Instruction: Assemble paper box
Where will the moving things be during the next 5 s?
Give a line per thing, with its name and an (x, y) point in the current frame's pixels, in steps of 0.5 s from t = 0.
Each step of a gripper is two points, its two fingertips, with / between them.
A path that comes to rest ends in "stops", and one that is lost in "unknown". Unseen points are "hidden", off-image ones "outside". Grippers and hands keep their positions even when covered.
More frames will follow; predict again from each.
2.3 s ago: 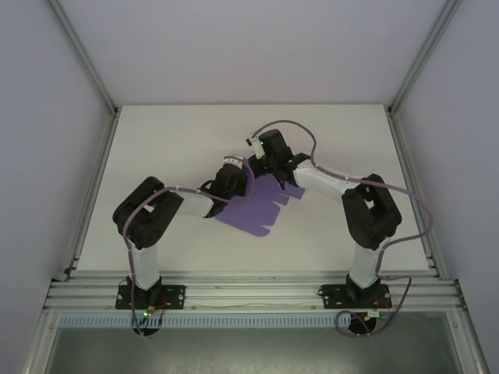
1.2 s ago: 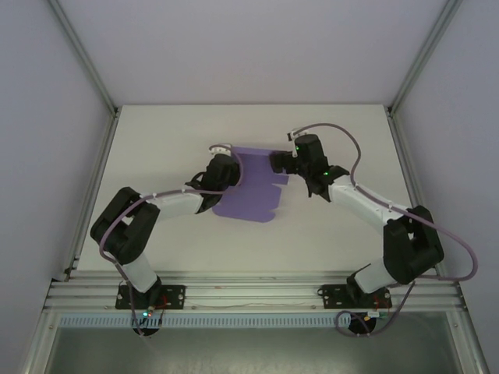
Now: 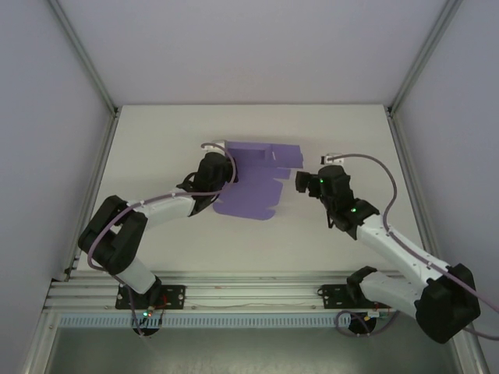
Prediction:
robot's right gripper: (298, 176)/(327, 171) (295, 180)/(322, 175) (281, 176)/(306, 170) (267, 167)/(289, 161) (267, 165)/(284, 163) (265, 161)/(270, 160) (268, 159)/(268, 159) (283, 163)/(297, 161) (288, 163)/(308, 153) (286, 163)/(292, 159) (290, 157)/(290, 157)

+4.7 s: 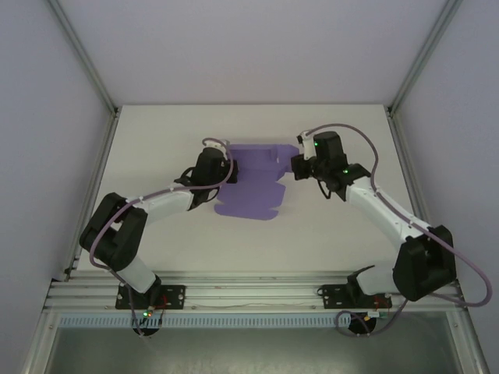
purple paper box: (253, 180) (253, 179) (252, 178) (252, 181) (253, 181) (251, 181) (249, 179) (252, 180) (257, 181) (262, 180) (262, 186)
robot's left gripper: (236, 161)/(237, 161) (236, 161)/(237, 161) (236, 162)/(237, 162) (238, 161)/(239, 161) (240, 162)/(240, 162) (239, 159)/(240, 159) (237, 158)/(238, 158) (239, 160)/(239, 160) (243, 165)/(243, 165) (244, 164)/(245, 164) (245, 169)/(246, 169)
robot's right gripper: (289, 160)/(290, 159) (287, 158)/(287, 158) (282, 162)/(282, 162) (287, 163)/(313, 155) (309, 162)/(330, 159) (275, 171)/(284, 166) (266, 170)/(275, 163) (267, 176)/(278, 166) (272, 178)/(282, 171) (272, 172)/(281, 168) (274, 181)/(286, 173)

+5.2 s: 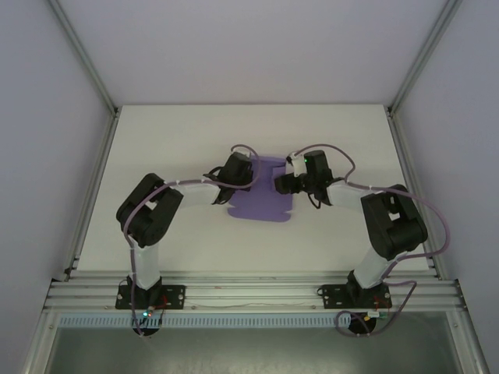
purple paper box: (261, 189) (263, 187) (268, 184) (277, 186) (279, 188) (274, 189) (267, 191) (260, 192) (262, 187) stops
robot's left gripper: (246, 171)/(247, 171) (247, 171)/(247, 171) (248, 170)/(249, 170) (255, 170)/(255, 171) (258, 172)/(259, 172) (250, 171)/(250, 171) (244, 172)/(245, 172) stops
robot's right gripper: (273, 183)/(284, 174) (270, 177)/(282, 170) (277, 170)/(283, 168) (290, 171)/(295, 171) (294, 173)/(303, 173) (282, 175)/(303, 170) (305, 177)/(322, 174) (287, 185)/(295, 184) (279, 181)/(286, 179) (273, 178)/(281, 173) (270, 179)/(278, 175)

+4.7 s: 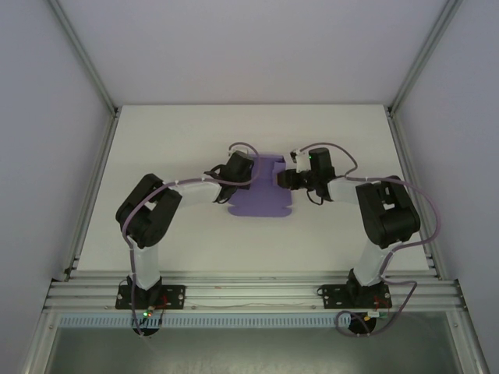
purple paper box: (261, 186) (261, 184) (267, 177) (274, 179) (277, 180) (273, 185) (268, 187) (252, 196) (246, 199) stops
robot's left gripper: (243, 170)/(244, 171) (242, 169)/(243, 170) (244, 167)/(245, 167) (250, 166)/(251, 167) (254, 168)/(255, 168) (251, 170)/(252, 170) (249, 171)/(250, 171) (245, 171)/(246, 171) (237, 187)/(238, 187) (239, 186)/(239, 187) (240, 173)/(246, 186)
robot's right gripper: (273, 178)/(279, 175) (268, 176)/(276, 172) (274, 163)/(277, 162) (286, 165)/(286, 165) (289, 168)/(291, 168) (281, 167)/(299, 166) (281, 164)/(306, 161) (308, 166)/(336, 169) (308, 177)/(335, 179) stops

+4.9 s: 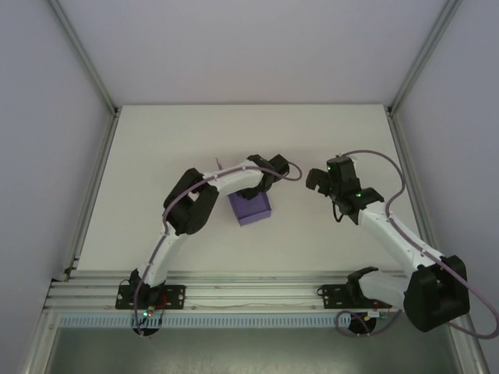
purple paper box: (245, 198) (241, 195) (239, 193) (239, 193) (239, 193) (238, 188) (236, 177) (242, 170) (255, 171) stops
robot's left gripper: (239, 176)/(244, 187) (244, 166)/(253, 183) (201, 140)/(230, 151) (164, 179)/(193, 177) (167, 180)/(196, 177) (168, 181)/(197, 178) (169, 182)/(197, 179) (169, 182)/(197, 178) (171, 180)/(199, 176) (179, 176)/(206, 174) (192, 166)/(217, 169)
robot's right gripper: (309, 178)/(337, 180) (309, 178)/(337, 179) (290, 181)/(311, 173) (254, 184)/(259, 170) (250, 188)/(251, 176) (251, 184)/(251, 182) (250, 179)/(250, 178) (269, 175)/(269, 174) (272, 193)/(275, 192) (263, 183)/(277, 181) (267, 169)/(289, 159)

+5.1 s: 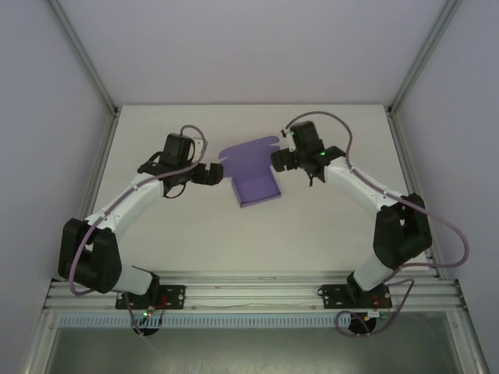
purple paper box: (252, 171) (252, 171) (253, 172) (255, 176) (257, 179) (259, 182) (259, 178) (263, 169) (267, 166) (270, 165) (271, 169)
robot's left gripper: (195, 164)/(220, 170) (208, 156)/(225, 168) (227, 162)/(229, 164) (230, 171)/(230, 171) (235, 172)/(235, 173) (235, 171)/(235, 171) (234, 164)/(235, 164) (241, 154)/(241, 154) (245, 152)/(246, 152) (253, 147)/(253, 147) (256, 151)/(257, 151)
robot's right gripper: (273, 160)/(294, 147) (268, 156)/(274, 135) (272, 156)/(274, 136) (274, 157)/(275, 139) (274, 162)/(273, 154) (278, 166)/(278, 161) (279, 162)/(279, 162) (281, 155)/(281, 155) (278, 151)/(278, 151) (281, 151)/(281, 151) (285, 158)/(285, 158)

